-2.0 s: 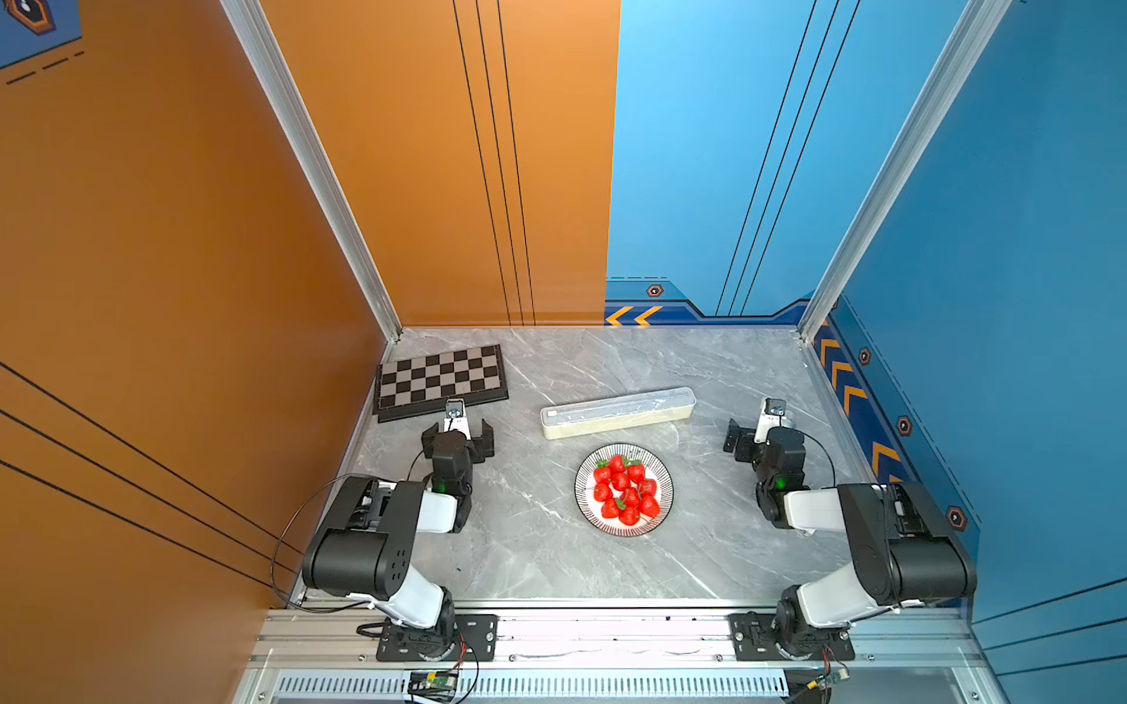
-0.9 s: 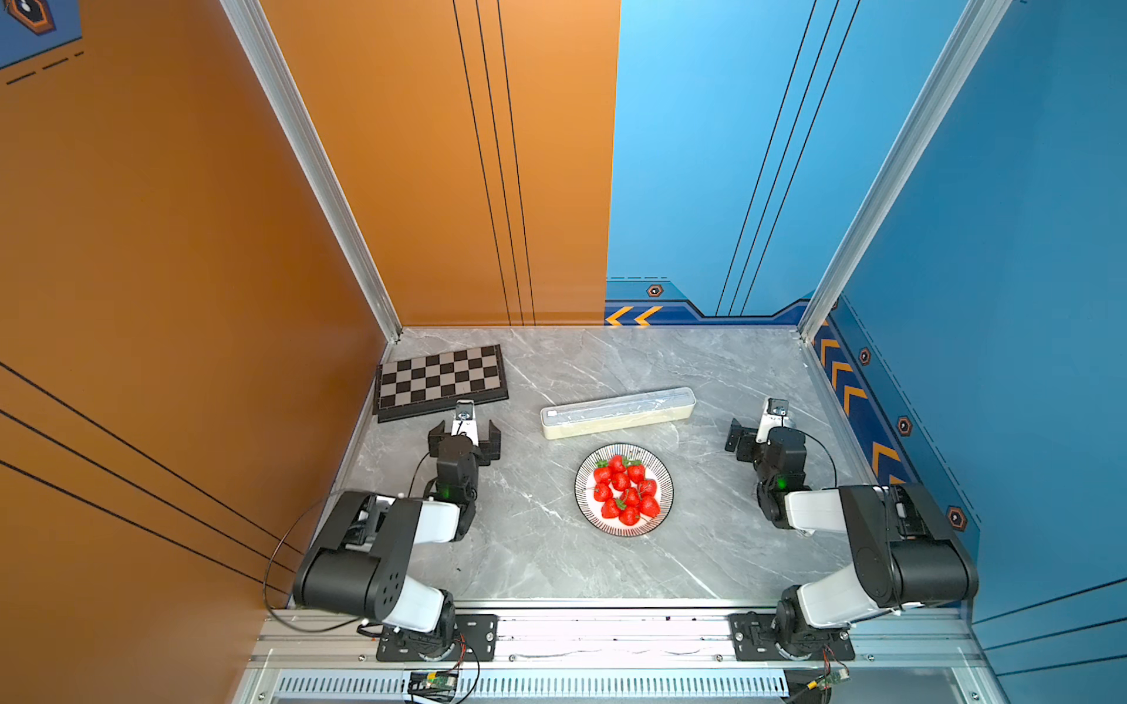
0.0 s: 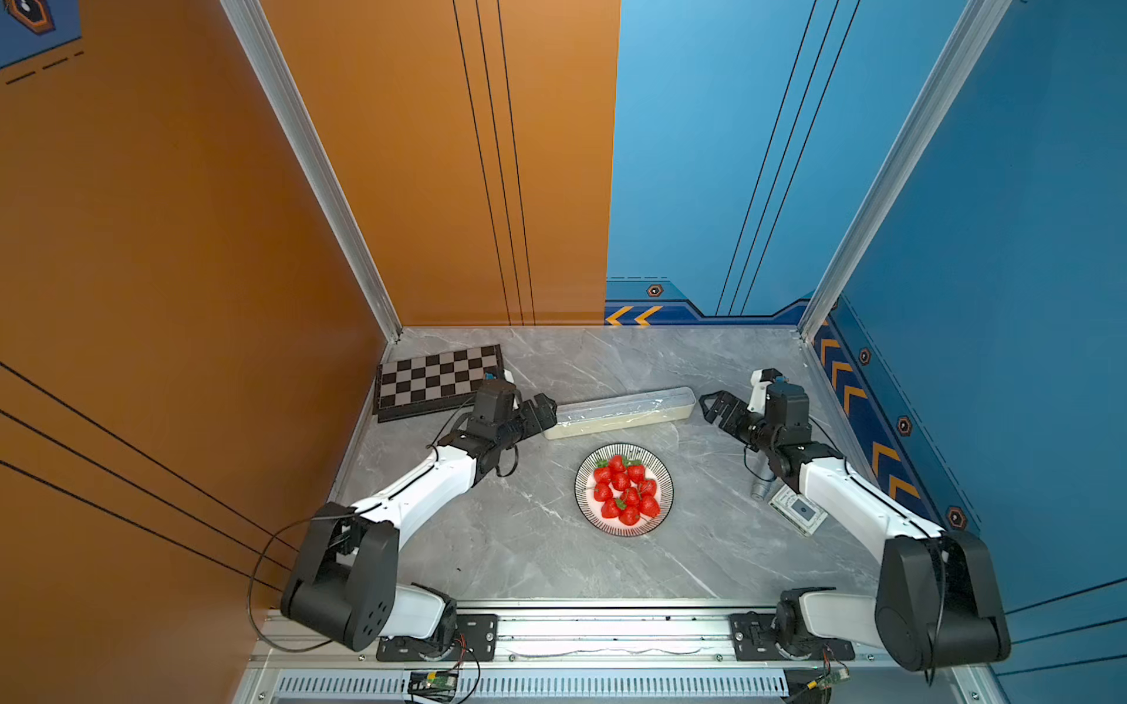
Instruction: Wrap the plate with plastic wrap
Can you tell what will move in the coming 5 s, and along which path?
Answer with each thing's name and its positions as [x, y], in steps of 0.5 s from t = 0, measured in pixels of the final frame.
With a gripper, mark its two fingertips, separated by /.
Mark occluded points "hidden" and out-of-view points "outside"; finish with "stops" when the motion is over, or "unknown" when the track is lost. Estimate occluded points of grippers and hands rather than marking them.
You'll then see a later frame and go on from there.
robot's left gripper: [522, 420]/[556, 405] [554, 440]/[576, 419] [570, 431]/[584, 416] [578, 423]/[578, 422] [578, 422]/[578, 422] [577, 410]/[577, 410] [576, 398]/[576, 398] [576, 387]/[576, 387] [577, 375]/[577, 375] stops
robot's right gripper: [701, 399]/[731, 417] [673, 401]/[692, 422] [666, 397]/[682, 418] [663, 398]/[676, 416] [661, 399]/[667, 409] [667, 387]/[668, 387] [672, 379]/[673, 379] [676, 370]/[676, 371] [678, 358]/[678, 359] stops

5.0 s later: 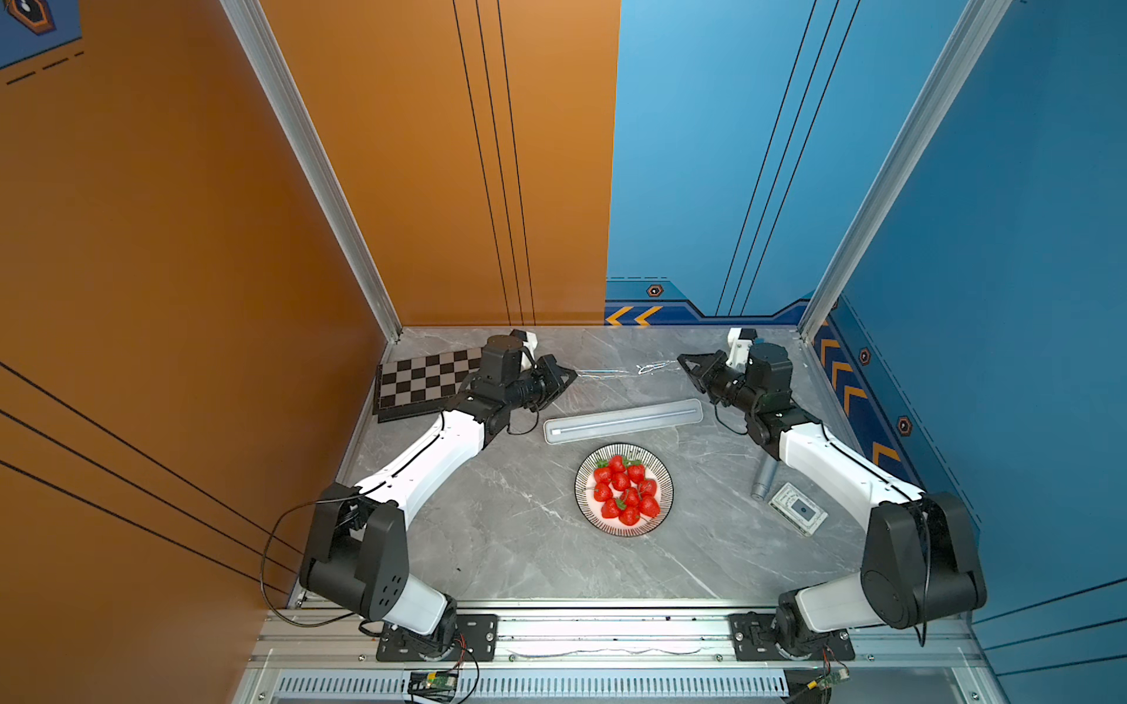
clear plastic wrap sheet: [625, 389] [626, 383] [627, 373] [627, 365] [627, 355] [627, 352] [627, 347] [627, 350] [627, 349] [629, 362] [630, 397]
robot's left gripper: [576, 374]/[576, 374] [576, 361]/[577, 361] [577, 347]/[577, 347] [577, 334]/[577, 334] [577, 317]/[577, 317] [576, 302]/[576, 301] [576, 297]/[576, 297] [575, 293]/[575, 292] [575, 292]/[575, 292] [574, 315]/[574, 314] [589, 398]/[589, 398]
robot's right gripper: [680, 357]/[680, 358] [682, 346]/[683, 347] [684, 335]/[685, 335] [687, 322]/[687, 323] [688, 305]/[688, 306] [690, 291]/[690, 292] [690, 285]/[690, 285] [690, 281]/[691, 282] [689, 281]/[689, 281] [692, 299]/[692, 299] [706, 376]/[706, 377]

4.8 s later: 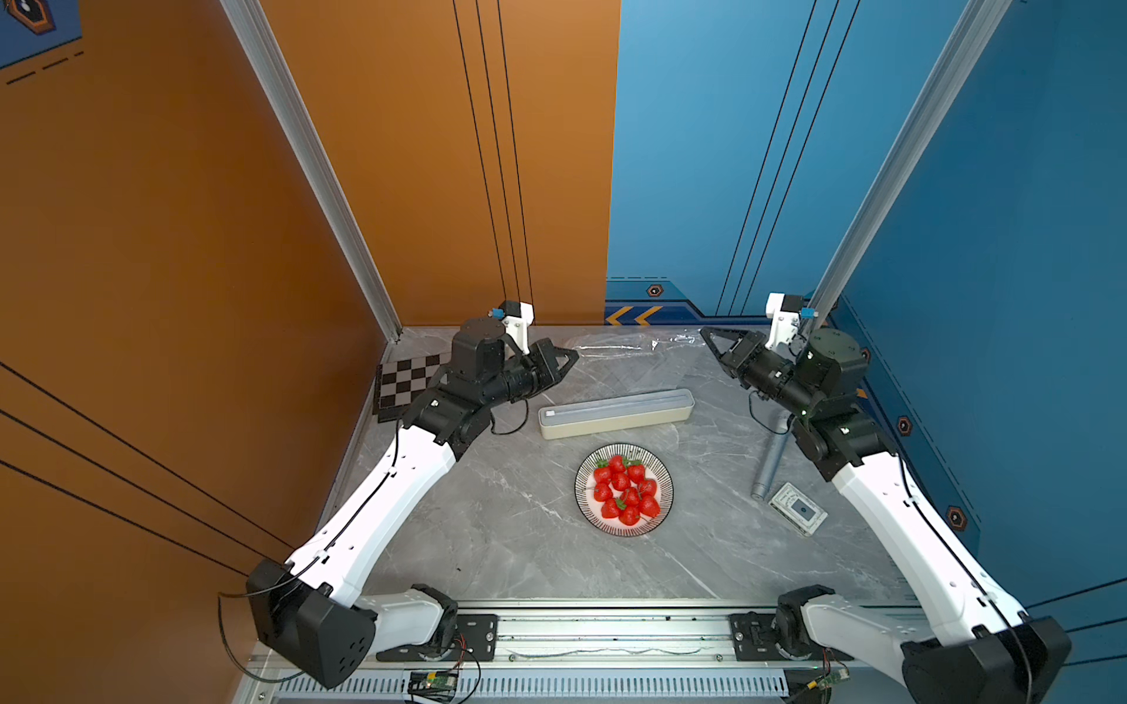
clear plastic wrap sheet: [630, 373] [630, 424] [630, 472] [629, 490] [629, 491] [628, 488] [626, 484] [625, 480] stops
robot's left gripper: [578, 356]/[578, 356] [594, 457]/[594, 457] [594, 540]/[595, 540] [582, 557]/[582, 557] [588, 555]/[588, 555] [590, 544]/[590, 544] [594, 529]/[594, 529] [585, 521]/[590, 518] [556, 514]/[571, 504] [532, 493]/[557, 476] [540, 491]/[569, 474]
robot's right gripper: [702, 331]/[703, 331] [702, 429]/[703, 429] [707, 504]/[708, 504] [707, 541]/[708, 542] [700, 541]/[700, 542] [693, 535]/[694, 536] [678, 510]/[679, 510] [682, 495]/[683, 496] [687, 484]/[696, 491] [688, 469]/[711, 488] [674, 480]/[706, 503]

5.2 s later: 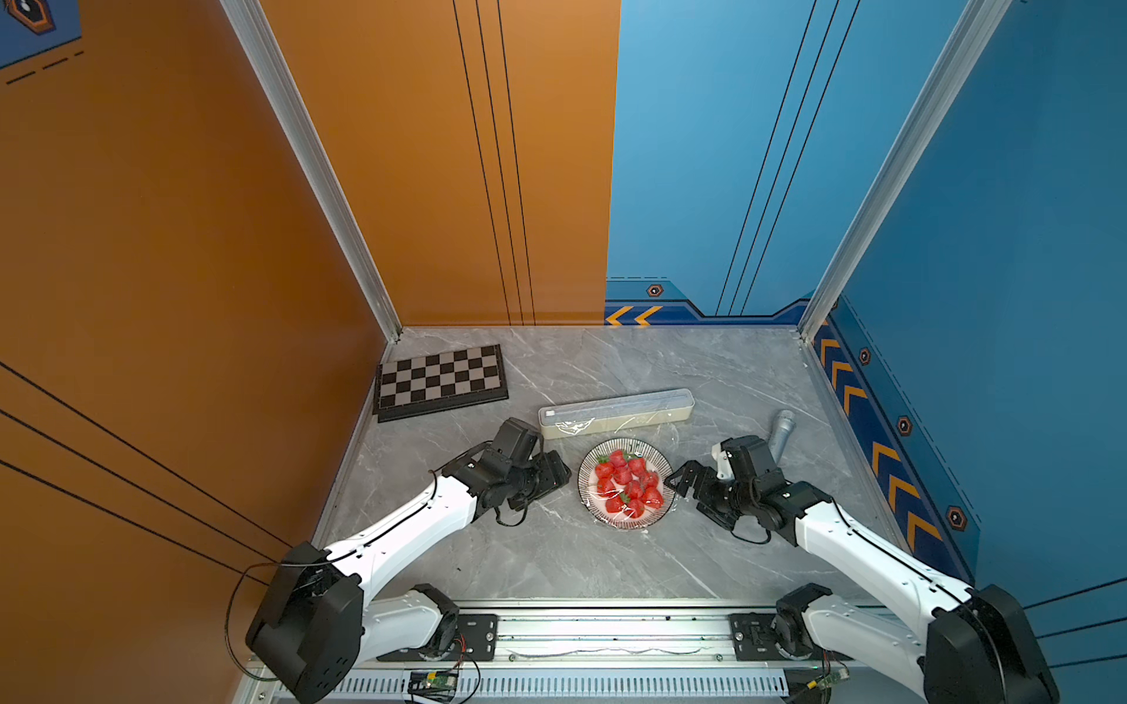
robot's left gripper: [542, 490]/[571, 474] [542, 487]/[570, 470] [529, 477]/[557, 460] [525, 473]/[553, 456] [525, 473]/[553, 456] [527, 475]/[554, 459] [530, 479]/[558, 464] stops
robot's right gripper: [665, 482]/[697, 507] [645, 476]/[675, 499] [673, 462]/[704, 488] [698, 459]/[734, 484] [679, 474]/[719, 494] [656, 480]/[696, 499] [647, 478]/[686, 498] [640, 472]/[676, 493] [658, 468]/[692, 492] [647, 476]/[683, 498] [644, 466]/[678, 488]

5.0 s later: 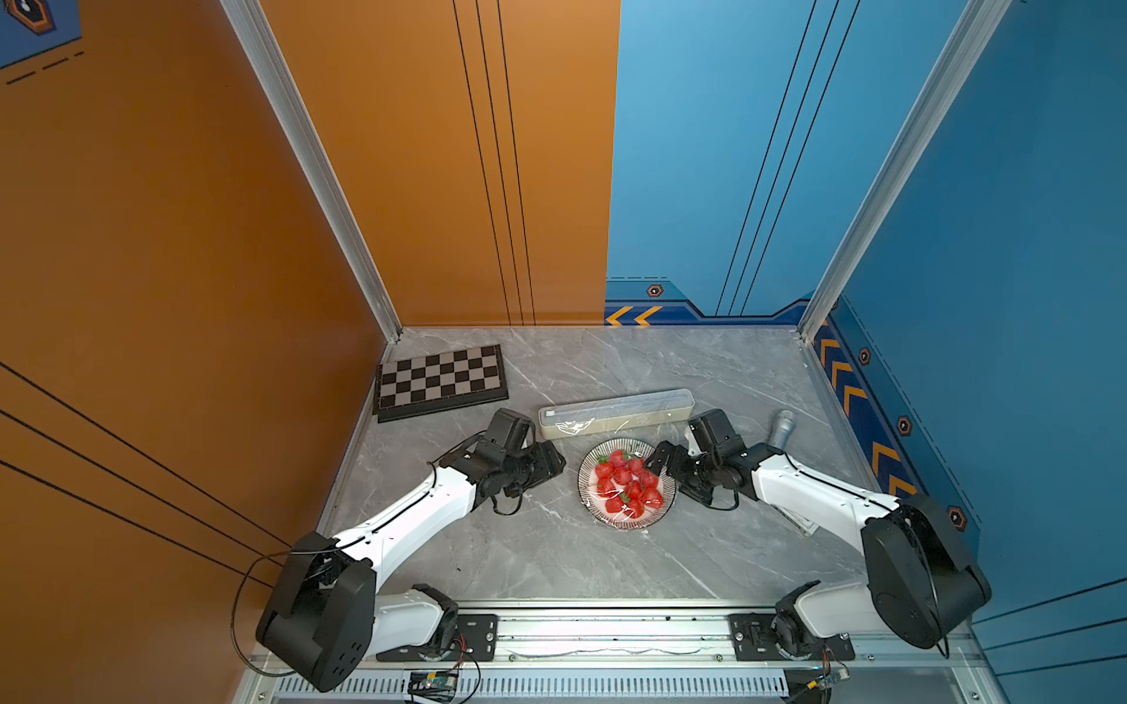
robot's left gripper: [537, 477]/[565, 462] [523, 464]/[548, 447] [498, 455]/[520, 437] [503, 451]/[526, 432] [529, 429]/[552, 412] [522, 421]/[539, 407] [525, 426]/[539, 413] [522, 419]/[535, 407] [522, 417]/[534, 405] [529, 418]/[540, 407] [533, 419]/[544, 409]
robot's right gripper: [644, 466]/[678, 488] [680, 454]/[718, 473] [684, 417]/[728, 414] [671, 410]/[709, 414] [665, 396]/[700, 406] [667, 385]/[701, 394] [603, 381]/[626, 354] [569, 396]/[581, 365] [555, 404]/[562, 373] [553, 409]/[556, 388] [546, 414]/[547, 399]

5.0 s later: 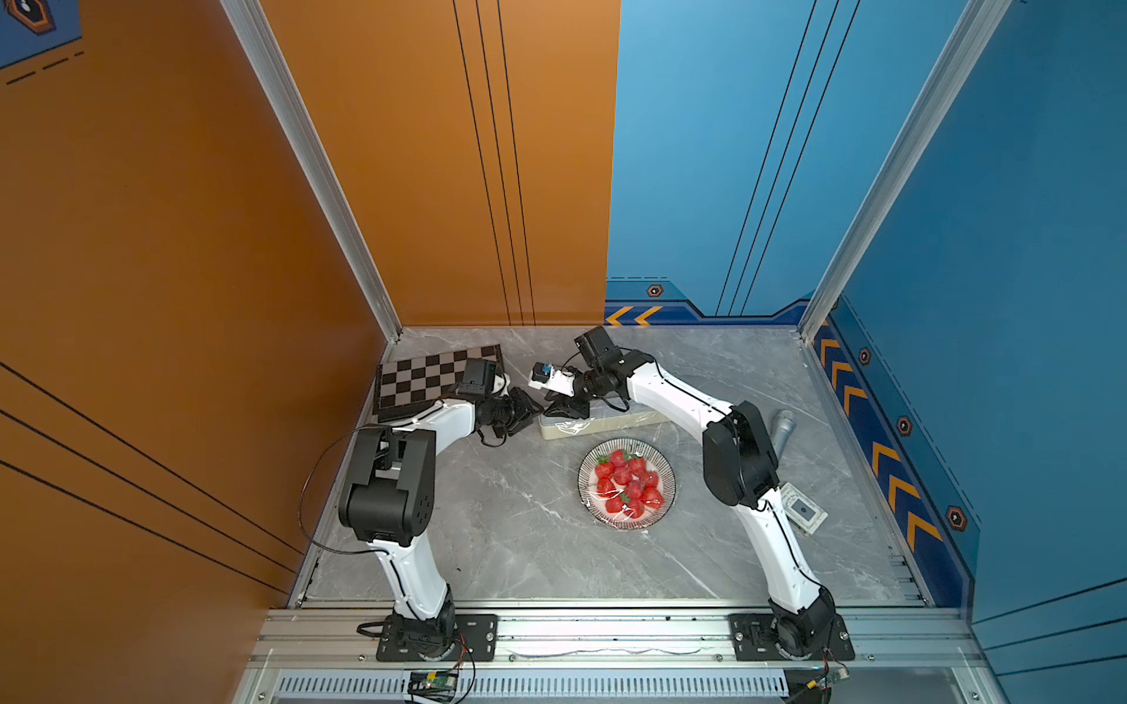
robot's right gripper: [546, 414]/[547, 399] [547, 417]/[548, 404] [549, 418]/[549, 409] [547, 415]/[548, 405] [547, 413]/[547, 405] [547, 414]/[548, 405] [547, 414]/[548, 406] [548, 416]/[549, 407] [548, 415]/[549, 410] [554, 414]/[554, 409] [567, 412]/[568, 407]

